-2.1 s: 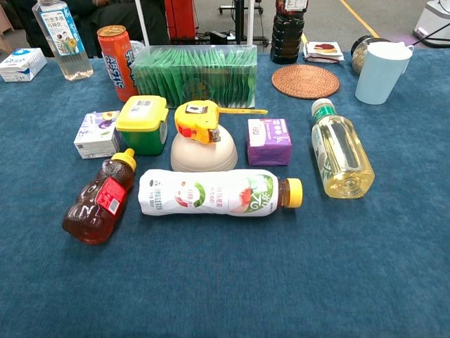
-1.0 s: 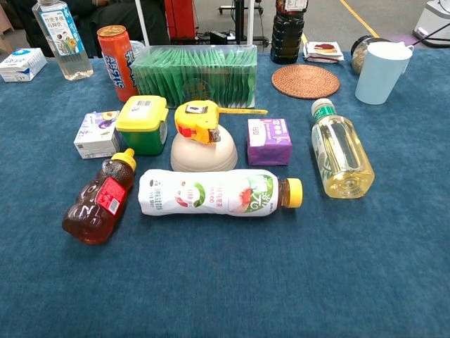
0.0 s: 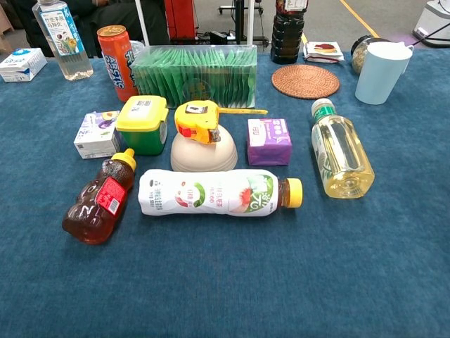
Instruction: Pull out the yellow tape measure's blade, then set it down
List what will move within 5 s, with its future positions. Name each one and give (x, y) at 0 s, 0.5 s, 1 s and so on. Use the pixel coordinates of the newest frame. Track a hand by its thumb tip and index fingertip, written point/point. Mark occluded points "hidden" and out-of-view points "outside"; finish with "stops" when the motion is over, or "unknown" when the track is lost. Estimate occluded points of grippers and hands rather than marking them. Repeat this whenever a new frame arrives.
right robot hand: outside (400, 96)/(359, 22) (322, 94)/(279, 25) (270, 101)/(229, 37) (247, 114)/(207, 50) (234, 121)/(195, 55) (222, 126)/(184, 58) (212, 130)/(176, 63) (207, 131)/(170, 64) (202, 137)/(167, 77) (204, 142)/(169, 102)

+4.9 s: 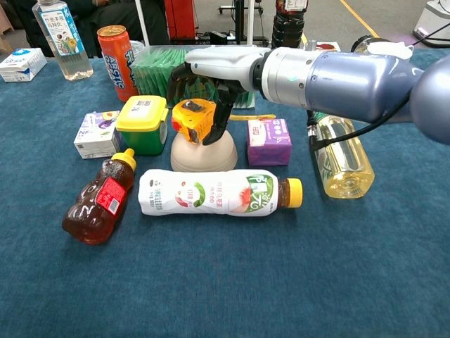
yellow tape measure: (195, 120) (195, 120) (195, 119) (196, 120) (195, 117) (208, 102) (254, 81) (291, 70) (307, 68) (307, 68) (298, 67)
left robot hand: outside outside outside outside outside outside outside outside (19, 50)/(38, 8) (85, 67)/(103, 29) (124, 66)/(116, 23)
right robot hand: (204, 143)/(169, 101) (205, 140)/(169, 103) (206, 138)/(172, 105) (206, 140)/(175, 106) (202, 137)/(176, 101) (213, 124)/(192, 84) (255, 104)/(240, 60) (288, 94)/(277, 49) (303, 93)/(294, 46) (300, 94)/(295, 46) (292, 91)/(290, 45)

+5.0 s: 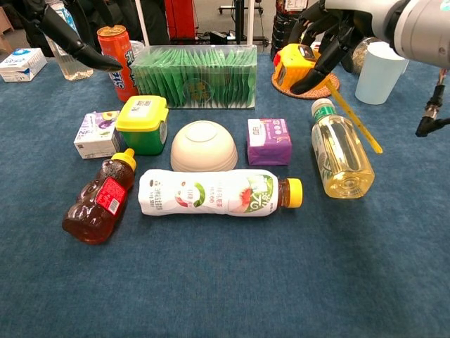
yellow tape measure: (299, 67) (293, 64) (281, 63) (269, 60) (262, 56) (257, 55) (247, 51) (241, 52) stops
left robot hand: (121, 67)/(112, 25) (166, 51)/(168, 3) (188, 51)/(185, 0) (201, 55)/(197, 1) (207, 69)/(205, 13) (212, 66)/(209, 11) (215, 67)/(212, 12) (219, 67)/(215, 11) (222, 66)/(217, 10) (225, 65)/(219, 8) (224, 62)/(219, 5)
right robot hand: (292, 91)/(290, 45) (284, 86)/(287, 41) (272, 86)/(276, 41) (258, 83)/(266, 37) (250, 78)/(260, 33) (244, 78)/(256, 31) (233, 75)/(246, 27) (226, 74)/(240, 27) (222, 74)/(238, 27) stops

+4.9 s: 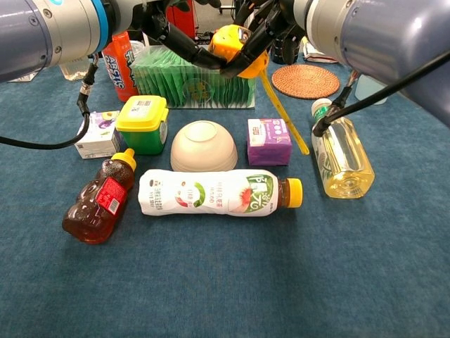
yellow tape measure: (238, 51) (236, 48) (242, 50) (247, 50) (252, 51) (255, 54) (256, 54) (262, 54) (273, 55) (284, 64) (297, 72)
left robot hand: (225, 63)/(219, 6) (220, 54)/(213, 0) (211, 45)/(200, 0) (202, 45)/(196, 26) (200, 42)/(197, 30) (204, 41)/(203, 28) (207, 35)/(206, 25) (204, 36)/(203, 26) (168, 32)/(167, 21) (118, 28)/(114, 16) (50, 25)/(54, 14)
right robot hand: (221, 74)/(238, 25) (226, 71)/(240, 23) (233, 73)/(246, 26) (239, 72)/(253, 26) (244, 72)/(257, 27) (247, 76)/(260, 30) (249, 75)/(261, 30) (254, 75)/(266, 30) (267, 78)/(274, 32) (279, 88)/(282, 41) (295, 96)/(293, 48)

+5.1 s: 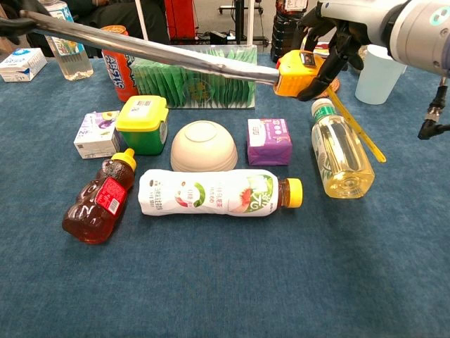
yellow tape measure: (300, 74) (314, 79) (308, 78) (294, 73) (282, 67) (285, 70) (278, 84) (266, 104) (256, 124) (245, 129) (245, 129)
left robot hand: (36, 24)/(42, 14) outside outside (64, 30)/(66, 11) (128, 49)/(115, 7) (108, 45)/(87, 18) (38, 28)/(24, 4) outside outside outside outside
right robot hand: (299, 98)/(296, 49) (312, 103)/(307, 56) (306, 103)/(302, 55) (292, 98)/(290, 49) (279, 91)/(279, 44) (284, 94)/(282, 46) (277, 107)/(272, 62) (266, 125)/(259, 82) (263, 129)/(248, 83) (276, 113)/(260, 58) (316, 69)/(315, 45)

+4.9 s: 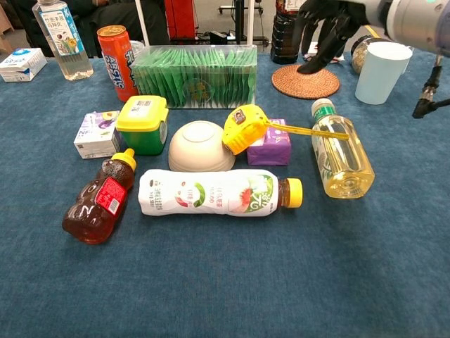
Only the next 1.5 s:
right robot hand: (299, 70)/(295, 45) (383, 64)/(396, 46) outside outside

